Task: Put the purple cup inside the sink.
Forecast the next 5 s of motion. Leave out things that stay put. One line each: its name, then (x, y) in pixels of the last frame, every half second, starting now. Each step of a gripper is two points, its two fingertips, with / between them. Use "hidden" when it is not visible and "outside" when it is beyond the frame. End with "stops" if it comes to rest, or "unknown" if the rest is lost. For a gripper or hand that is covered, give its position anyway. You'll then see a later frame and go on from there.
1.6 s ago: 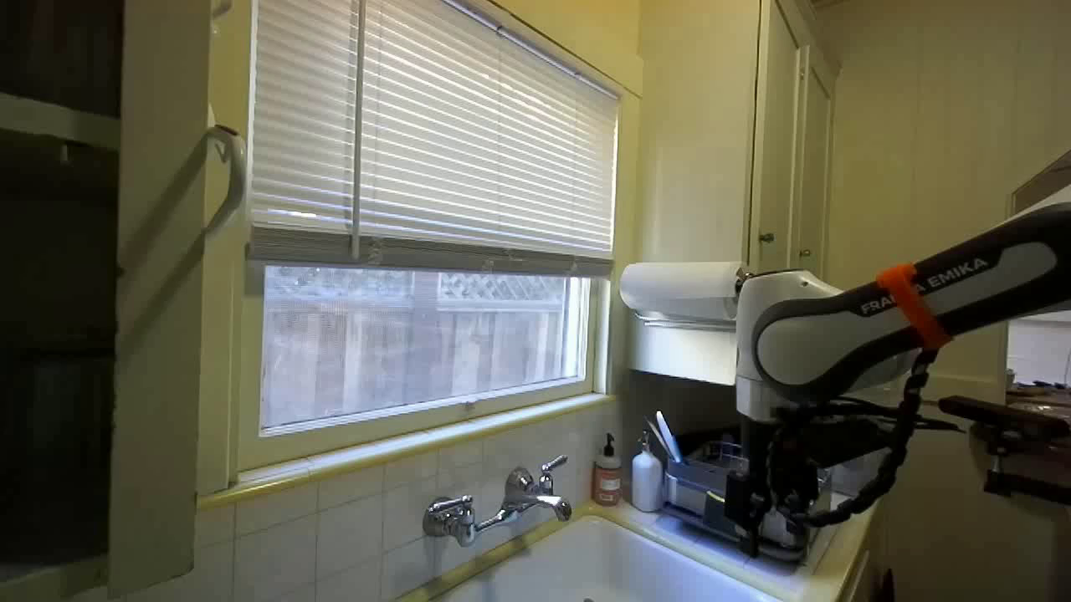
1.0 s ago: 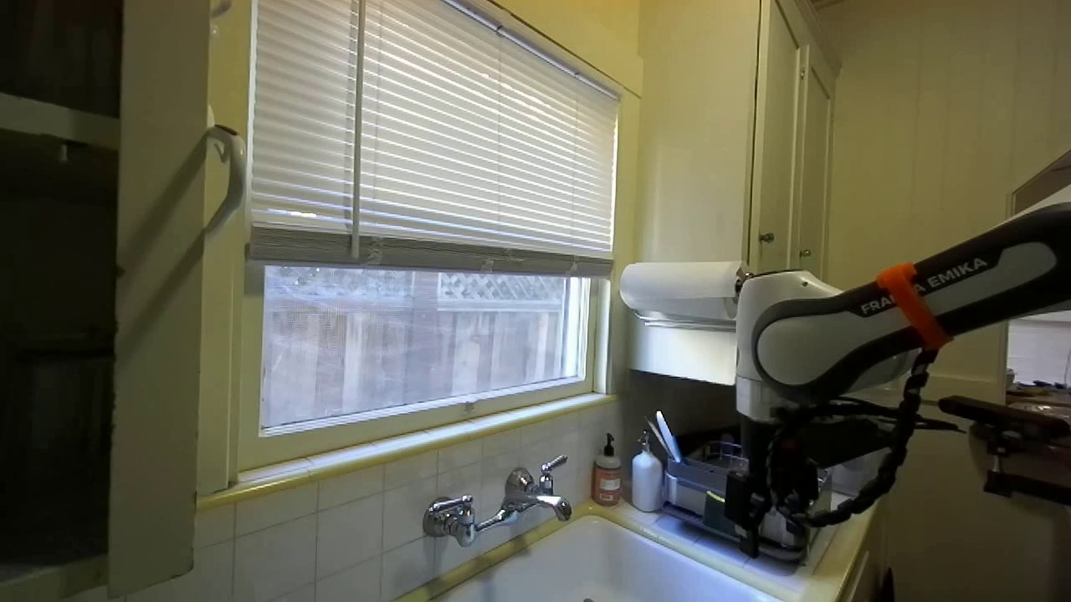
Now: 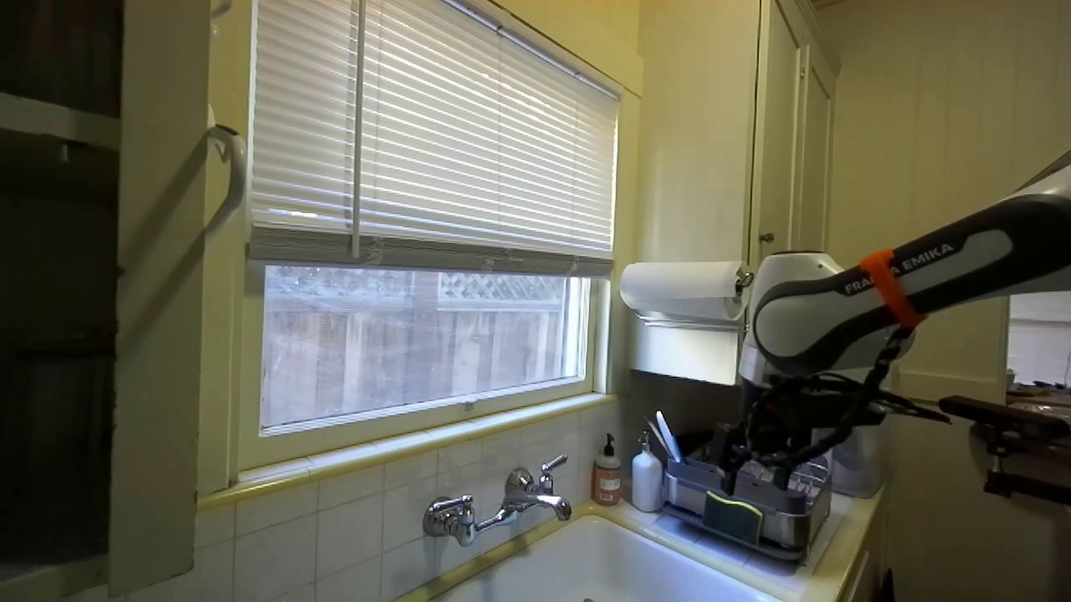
gripper: (778, 490)/(730, 496) (784, 406)/(737, 401) (787, 400)/(742, 396) (786, 402)/(742, 398) (791, 426)/(747, 420) (789, 434)/(746, 427) (791, 437)/(749, 431) (776, 461)/(736, 453) (771, 460)/(732, 452) (771, 470)/(733, 461) (769, 480)/(731, 471)

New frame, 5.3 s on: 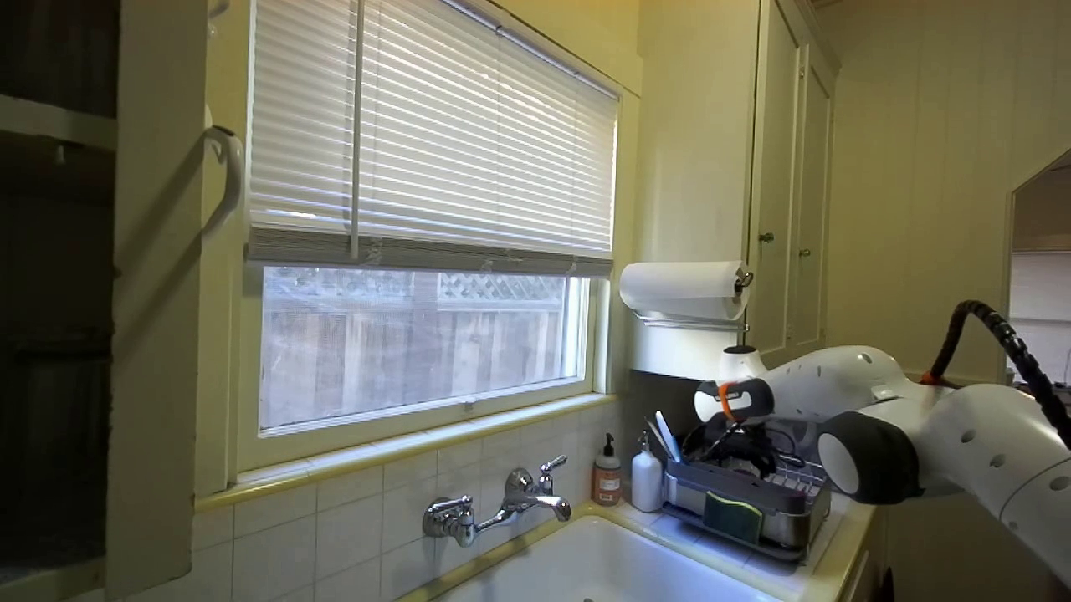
purple cup: (750, 483) (750, 483) (749, 475) (745, 452) (735, 445) (714, 458) (696, 482) (679, 519) (660, 564) (648, 595) hidden
gripper: (762, 483)/(725, 474) (763, 482)/(728, 474) (767, 486)/(740, 481) (767, 438)/(740, 436) (759, 431)/(733, 434) (728, 439)/(705, 448) (699, 474)/(679, 487) (700, 479)/(679, 491) (670, 551)/(645, 560) (661, 596)/outside (650, 599)/outside

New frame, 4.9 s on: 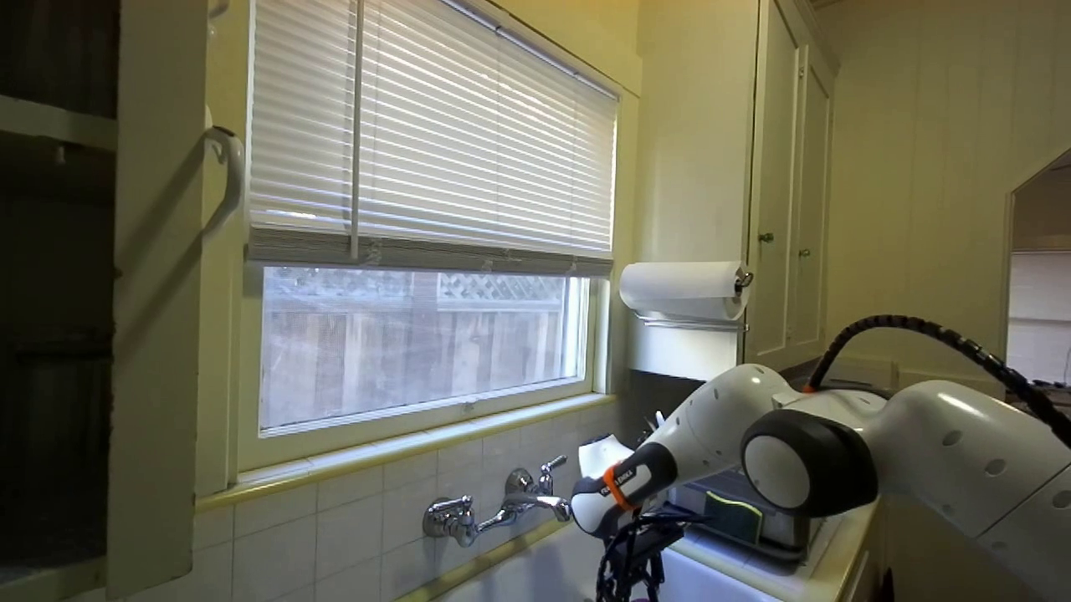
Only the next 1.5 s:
gripper: outside (633, 597)/outside outside outside

